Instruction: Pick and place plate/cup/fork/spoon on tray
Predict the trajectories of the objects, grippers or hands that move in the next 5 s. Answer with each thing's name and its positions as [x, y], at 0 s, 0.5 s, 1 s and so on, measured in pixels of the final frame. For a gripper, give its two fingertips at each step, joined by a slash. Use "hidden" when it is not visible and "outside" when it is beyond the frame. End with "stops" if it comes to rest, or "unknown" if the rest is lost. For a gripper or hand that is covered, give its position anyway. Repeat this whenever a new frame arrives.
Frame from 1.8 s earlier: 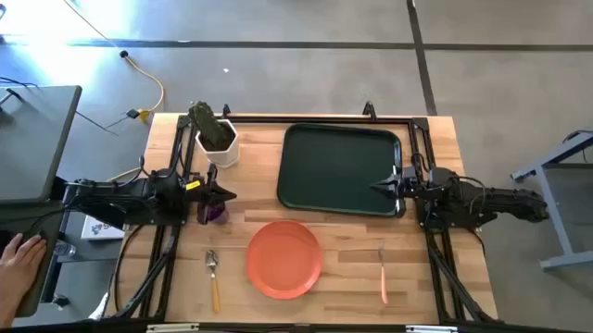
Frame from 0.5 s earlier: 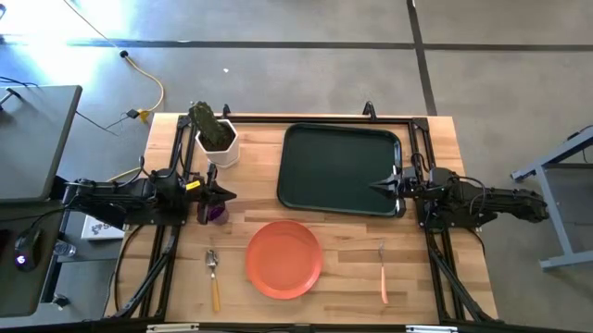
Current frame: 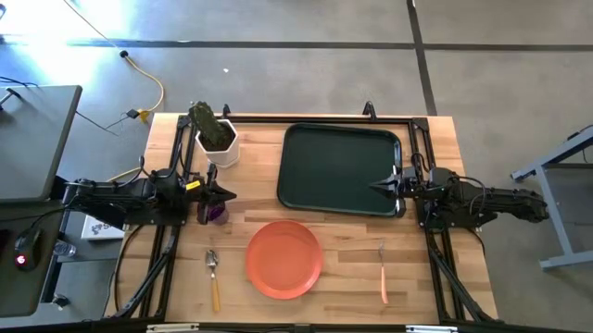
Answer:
orange plate: [284, 260] [284, 260] [284, 260] [284, 260] [284, 260] [284, 260] [284, 260] [284, 260] [284, 259] [279, 262] [287, 245]
robot's left gripper: [237, 196]/[237, 196] [237, 196]/[237, 196] [237, 196]/[237, 196] [237, 193]/[237, 193] [234, 191]/[234, 191] [229, 158]/[230, 159] [252, 170]/[254, 178] [276, 207]/[277, 216] [275, 216]/[276, 225] [274, 225]/[274, 229] [291, 218]/[291, 218]
robot's right gripper: [370, 185]/[370, 185] [370, 186]/[370, 185] [370, 186]/[370, 185] [370, 183]/[370, 183] [374, 168]/[374, 168] [392, 141]/[394, 140] [388, 142]/[392, 139] [379, 151]/[381, 147] [377, 156]/[378, 152] [378, 157]/[379, 153] [365, 165]/[368, 162]

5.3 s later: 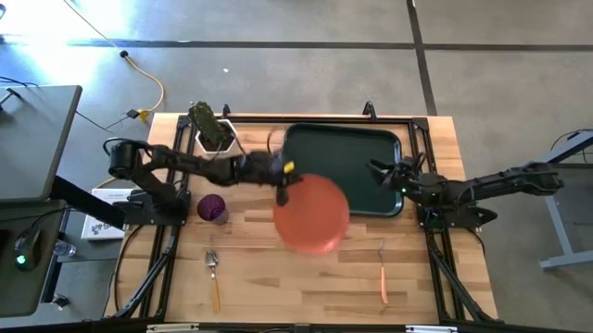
orange plate: [311, 214] [345, 167] [351, 166] [358, 165] [363, 164] stops
robot's left gripper: [304, 177]/[304, 177] [326, 139]/[326, 139] [345, 136]/[345, 136] [346, 136]/[348, 138] [343, 132]/[346, 136] [314, 170]/[314, 171] [267, 196]/[268, 199] [226, 218]/[229, 225] [216, 197]/[219, 204] [201, 189]/[205, 195] [209, 195]/[212, 201]
robot's right gripper: [367, 163]/[370, 160] [373, 161]/[374, 154] [364, 161]/[368, 155] [366, 158]/[371, 153] [367, 159]/[372, 154] [349, 182]/[351, 176] [331, 183]/[334, 177] [332, 178]/[336, 171] [332, 176]/[336, 170] [333, 167]/[337, 162] [333, 168]/[337, 162]

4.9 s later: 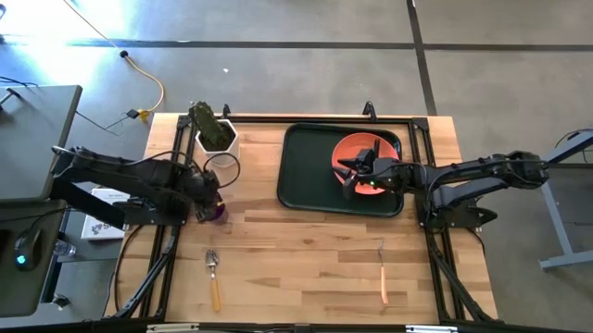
purple cup: [213, 209] [221, 211] [251, 197] [290, 166] [296, 149] [302, 135] stops
robot's left gripper: [210, 194]/[213, 201] [220, 200]/[220, 200] [246, 189]/[246, 189] [292, 143]/[292, 144] [304, 127]/[304, 128] [301, 126]/[303, 129] [299, 119]/[303, 124] [299, 104]/[303, 110] [304, 152]/[305, 160] [297, 180]/[299, 187] [297, 195]/[299, 203]
robot's right gripper: [333, 167]/[338, 161] [333, 172]/[337, 166] [344, 175]/[349, 169] [354, 172]/[359, 166] [358, 167]/[363, 161] [359, 165]/[364, 159] [358, 165]/[364, 159] [358, 164]/[364, 159] [352, 206]/[356, 200] [366, 231]/[368, 224] [378, 239]/[375, 230]

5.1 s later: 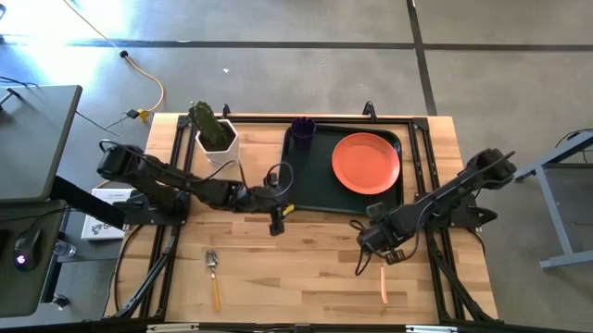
fork with pink handle: [383, 273] [383, 273] [383, 273] [377, 273] [359, 271] [326, 263] [317, 250] [315, 248] [315, 247] [314, 245] [312, 225]
robot's left gripper: [297, 201]/[298, 209] [294, 206]/[295, 215] [294, 205]/[296, 214] [294, 205]/[296, 214] [296, 204]/[298, 212] [307, 223]/[307, 232] [313, 238]/[311, 247] [324, 242]/[322, 252] [319, 237]/[318, 245] [317, 240]/[317, 242] [314, 221]/[314, 224]
robot's right gripper: [380, 241]/[376, 232] [389, 244]/[384, 236] [382, 246]/[377, 238] [380, 247]/[376, 241] [377, 253]/[377, 252] [355, 258]/[355, 258] [348, 251]/[348, 251] [346, 249]/[346, 249] [345, 248]/[345, 248] [344, 246]/[345, 246] [349, 225]/[350, 221]

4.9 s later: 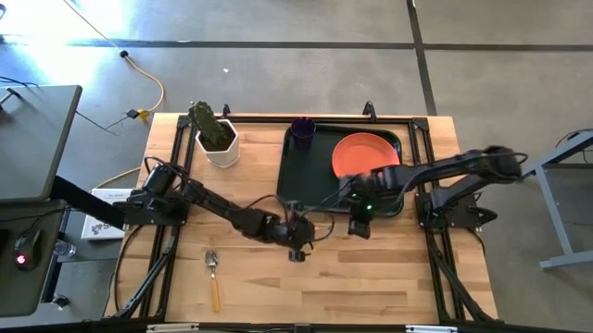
fork with pink handle: [312, 230] [309, 203] [305, 184] [303, 178] [303, 178] [301, 178] [299, 178] stops
robot's left gripper: [314, 226]/[315, 229] [307, 198]/[309, 201] [297, 179]/[300, 181] [296, 170]/[299, 171] [328, 180]/[330, 182] [314, 172]/[314, 173] [305, 172]/[306, 173] [302, 169]/[303, 170] [272, 209]/[273, 211] [222, 250]/[222, 250] [213, 250]/[214, 251]
robot's right gripper: [349, 234]/[349, 230] [360, 198]/[361, 193] [363, 203]/[365, 198] [366, 202]/[369, 197] [361, 202]/[364, 198] [361, 205]/[363, 201] [361, 205]/[364, 200] [361, 203]/[364, 199] [351, 212]/[354, 208] [337, 224]/[339, 219] [334, 219]/[336, 214]

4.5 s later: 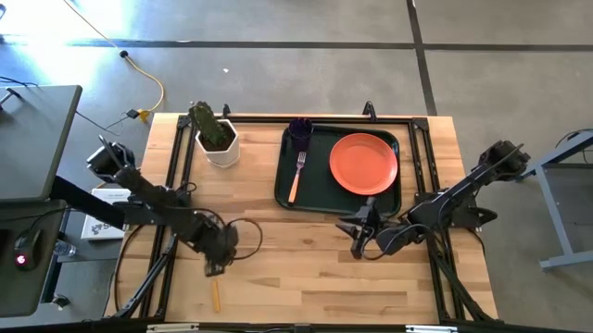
spoon with yellow handle: [214, 280] [214, 280] [214, 280] [214, 280] [214, 288] [215, 303] [242, 288] [288, 240] [297, 233] [305, 228] [306, 228]
robot's left gripper: [222, 250]/[222, 250] [213, 250]/[214, 251] [210, 246]/[211, 254] [210, 245]/[211, 252] [215, 257]/[215, 263] [216, 270]/[216, 270] [238, 261]/[238, 262] [268, 220]/[268, 220] [278, 213]/[278, 213] [284, 212]/[284, 212] [287, 214]/[287, 214]
robot's right gripper: [337, 224]/[339, 219] [334, 219]/[336, 214] [333, 220]/[335, 214] [333, 220]/[335, 214] [333, 220]/[335, 215] [333, 220]/[335, 214] [333, 220]/[335, 215] [327, 224]/[328, 219] [307, 224]/[308, 218] [297, 221]/[298, 215] [294, 219]/[294, 212]

